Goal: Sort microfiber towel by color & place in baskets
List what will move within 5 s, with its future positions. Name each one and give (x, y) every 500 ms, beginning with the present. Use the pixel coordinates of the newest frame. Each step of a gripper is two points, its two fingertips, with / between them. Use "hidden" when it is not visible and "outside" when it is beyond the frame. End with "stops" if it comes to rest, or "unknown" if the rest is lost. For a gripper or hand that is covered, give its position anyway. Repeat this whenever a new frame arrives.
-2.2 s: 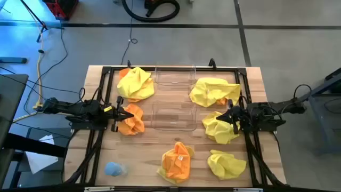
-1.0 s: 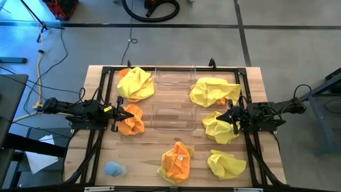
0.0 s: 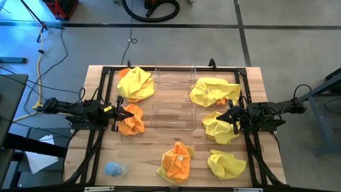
yellow microfiber towel: (136, 84) (136, 84) (136, 84) (136, 84) (136, 84) (136, 84) (136, 84) (139, 74) (155, 61) (175, 63) (175, 76)
robot's left gripper: (134, 115)/(134, 115) (134, 99)/(134, 99) (134, 78)/(135, 79) (131, 71)/(138, 73) (129, 74)/(135, 75) (130, 80)/(136, 81) (134, 81)/(134, 81) (135, 71)/(135, 71) (155, 54)/(155, 54) (174, 56)/(174, 56) (178, 77)/(178, 77)

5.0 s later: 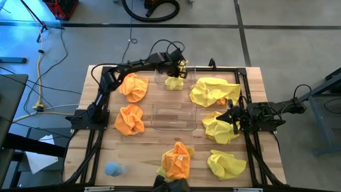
robot's left gripper: (178, 77)/(178, 77) (175, 81)/(175, 81) (177, 80)/(178, 80) (179, 76)/(182, 77) (176, 68)/(179, 69) (177, 77)/(180, 78) (178, 68)/(181, 68) (177, 69)/(180, 70) (178, 78)/(181, 79) (183, 73)/(186, 74) (176, 70)/(178, 73)

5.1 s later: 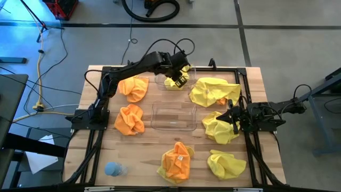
robot's left gripper: (175, 71)/(177, 74) (168, 77)/(170, 80) (165, 80)/(167, 83) (151, 86)/(152, 88) (139, 84)/(140, 86) (135, 90)/(136, 92) (135, 91)/(136, 93) (138, 92)/(139, 94) (139, 96)/(139, 99) (128, 98)/(128, 100) (125, 98)/(125, 100)
robot's right gripper: (216, 119)/(216, 119) (216, 119)/(216, 119) (216, 119)/(216, 119) (216, 119)/(216, 119) (216, 119)/(216, 119) (216, 118)/(216, 118) (216, 112)/(216, 112) (203, 112)/(203, 112) (184, 126)/(184, 126) (177, 145)/(178, 145) (172, 157)/(174, 149)

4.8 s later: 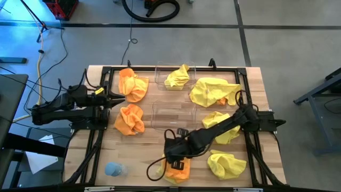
orange towel with white tag: (177, 163) (177, 162) (177, 162) (172, 136) (171, 113) (170, 113) (171, 118) stops
robot's right gripper: (174, 153)/(175, 148) (170, 160)/(172, 152) (170, 153)/(170, 153) (170, 117)/(170, 117) (174, 85)/(174, 85) (177, 95)/(177, 95) (171, 117)/(171, 117) (174, 120)/(174, 120) (171, 120)/(174, 119) (177, 116)/(181, 114) (200, 116)/(203, 115)

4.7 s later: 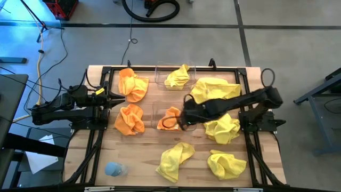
orange microfiber towel: (133, 85) (133, 85) (133, 85) (133, 85) (133, 86) (133, 86) (134, 87) (136, 88) (141, 91) (159, 104) (177, 117)
robot's left gripper: (125, 98)/(125, 100) (126, 95)/(126, 97) (130, 91)/(131, 95) (129, 84)/(135, 87) (139, 80)/(145, 82) (132, 83)/(138, 84) (130, 88)/(137, 89) (134, 90)/(134, 90) (140, 85)/(140, 85) (156, 93)/(156, 93) (176, 114)/(176, 114)
robot's right gripper: (187, 118)/(190, 116) (202, 115)/(204, 113) (207, 115)/(208, 113) (207, 120)/(208, 117) (211, 113)/(211, 110) stops

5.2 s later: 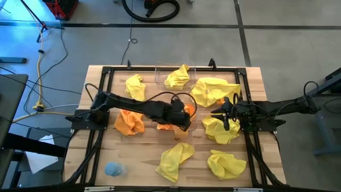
robot's left gripper: (179, 113)/(179, 113) (186, 117)/(186, 117) (186, 119)/(189, 121) (187, 114)/(191, 117) (184, 122)/(187, 125) (183, 118)/(187, 120) (184, 114)/(186, 119) (171, 108)/(172, 113) (158, 101)/(160, 106) (154, 101)/(156, 105) (155, 106)/(157, 111)
robot's right gripper: (211, 116)/(211, 113) (211, 115)/(211, 113) (211, 115)/(211, 113) (211, 115)/(211, 113) (211, 115)/(211, 113) (211, 116)/(211, 113) (211, 116)/(211, 113) (209, 110)/(209, 108) (218, 111)/(219, 107) (224, 127)/(225, 121) (218, 130)/(218, 127)

